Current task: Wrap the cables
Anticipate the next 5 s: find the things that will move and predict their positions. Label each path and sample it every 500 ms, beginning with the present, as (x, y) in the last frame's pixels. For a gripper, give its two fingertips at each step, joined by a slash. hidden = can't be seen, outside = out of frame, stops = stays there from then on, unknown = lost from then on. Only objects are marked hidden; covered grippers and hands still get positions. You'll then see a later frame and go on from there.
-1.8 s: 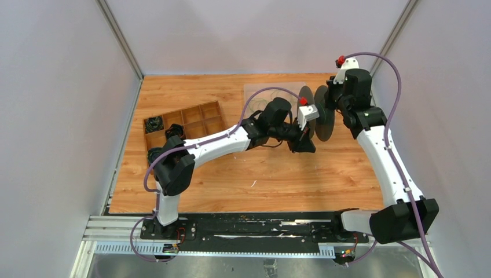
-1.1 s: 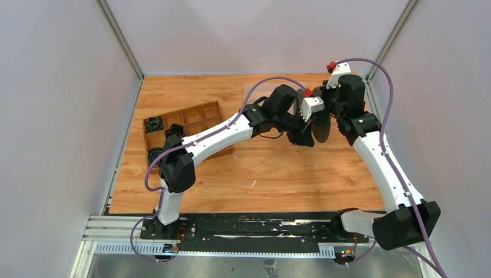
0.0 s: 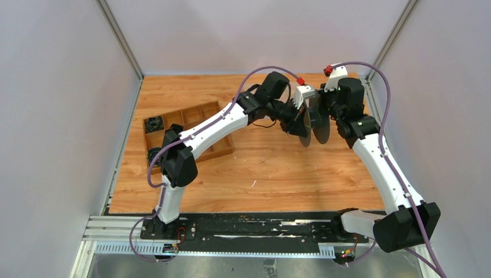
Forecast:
dark grey cable spool: (313, 118) (311, 117) (309, 117) (308, 120) (309, 121) (309, 122) (309, 123) (303, 125) (300, 122) (299, 127) (298, 133)
robot's left gripper: (307, 136)/(307, 136) (307, 133)/(307, 133) (305, 131)/(305, 131) (302, 129)/(302, 129) (300, 127)/(300, 128) (298, 127)/(298, 128) (297, 127)/(297, 127) (298, 116)/(298, 116) (288, 110)/(288, 110) (281, 118)/(281, 118) (274, 127)/(274, 127)
robot's right gripper: (319, 99)/(320, 99) (318, 99)/(318, 99) (314, 97)/(314, 97) (313, 100)/(314, 100) (313, 102)/(313, 102) (313, 103)/(313, 103) (313, 103)/(313, 103) (309, 105)/(309, 105) (304, 103)/(305, 102) (299, 109)/(299, 108) (294, 116)/(294, 116)

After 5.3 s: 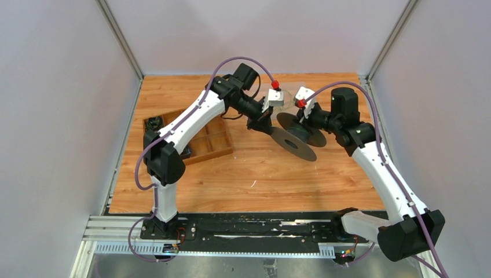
dark grey cable spool: (298, 137) (292, 140) (287, 143) (285, 141) (284, 139) (285, 136) (288, 133) (296, 109) (295, 106) stops
robot's left gripper: (271, 132)/(271, 132) (265, 138)/(265, 138) (260, 137)/(260, 137) (260, 137)/(260, 137) (262, 131)/(262, 132) (260, 128)/(259, 131) (253, 122)/(253, 127) (247, 122)/(253, 131) (268, 116)/(274, 131) (273, 123)/(276, 133) (273, 131)/(274, 132)
robot's right gripper: (293, 120)/(294, 119) (291, 125)/(291, 124) (286, 131)/(286, 130) (288, 126)/(288, 126) (290, 122)/(290, 122) (292, 118)/(293, 117) (296, 115)/(296, 115) (308, 92)/(308, 92) stops

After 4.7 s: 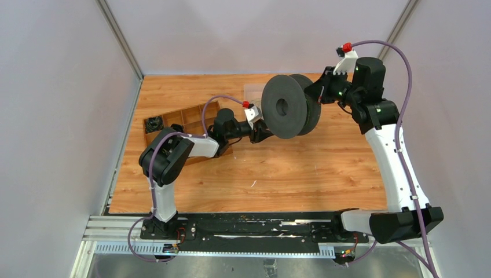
dark grey cable spool: (291, 106) (292, 107) (300, 102) (305, 101) (307, 108) (303, 117) (299, 126) (295, 133) (293, 138) (292, 144) (291, 147)
robot's left gripper: (272, 127)/(275, 133) (274, 133)/(274, 133) (283, 148)/(283, 148) (291, 166)/(291, 166) (299, 166)/(299, 166) (306, 160)/(306, 160) (312, 150)/(312, 150) (305, 134)/(305, 134) (293, 129)/(293, 129) (281, 131)/(281, 131) (272, 137)/(272, 137)
robot's right gripper: (306, 89)/(306, 89) (306, 90)/(307, 90) (315, 87)/(315, 87) (320, 87)/(320, 87) (320, 94)/(321, 94) (315, 101)/(316, 101) (307, 110)/(308, 110) (300, 118)/(300, 117) (297, 121)/(297, 121) (295, 128)/(295, 127) (293, 131)/(293, 130)

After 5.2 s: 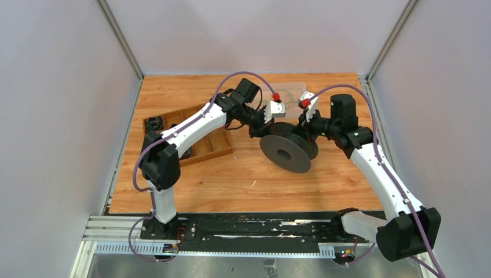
robot's left gripper: (271, 138)/(271, 138) (273, 139)/(272, 142) (265, 132)/(265, 138) (249, 129)/(252, 137) (251, 142)/(256, 152) (255, 143)/(261, 155) (260, 148)/(265, 160) (257, 149)/(262, 163) (257, 145)/(260, 159) (257, 137)/(256, 151) (257, 137)/(256, 149)
robot's right gripper: (292, 130)/(292, 129) (291, 129)/(292, 129) (295, 128)/(295, 128) (300, 123)/(300, 123) (299, 125)/(300, 125) (302, 125)/(302, 125) (302, 129)/(302, 129) (302, 134)/(302, 135) (303, 136)/(304, 136) (303, 133)/(303, 133) (302, 132)/(303, 132)

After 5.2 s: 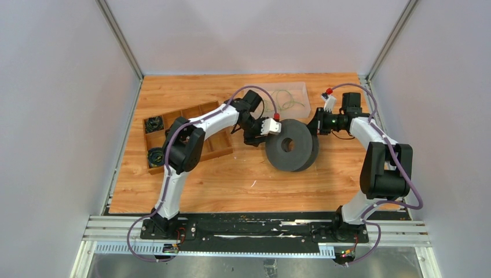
robot's left gripper: (259, 136)/(258, 147) (259, 142)/(258, 147) (258, 149)/(258, 149) (262, 161)/(262, 161) (270, 172)/(270, 172) (275, 177)/(275, 177) (279, 179)/(280, 182) (257, 151)/(259, 161) (250, 142)/(256, 151) (250, 141)/(258, 147) (254, 153)/(258, 157)

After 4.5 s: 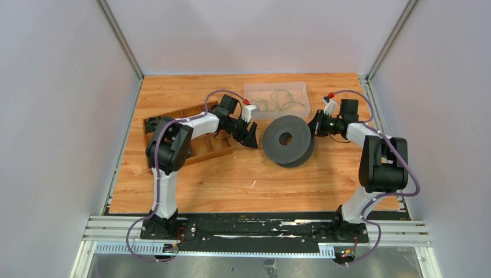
robot's left gripper: (251, 142)/(258, 147) (256, 157)/(259, 160) (263, 165)/(266, 168) (267, 167)/(271, 169) (274, 169)/(277, 169) (281, 170)/(284, 170) (282, 175)/(284, 176) (283, 176)/(283, 176) (290, 174)/(290, 174) (298, 174)/(298, 174) (299, 174)/(300, 175)
robot's right gripper: (302, 132)/(302, 132) (302, 133)/(302, 133) (302, 135)/(304, 136) stops

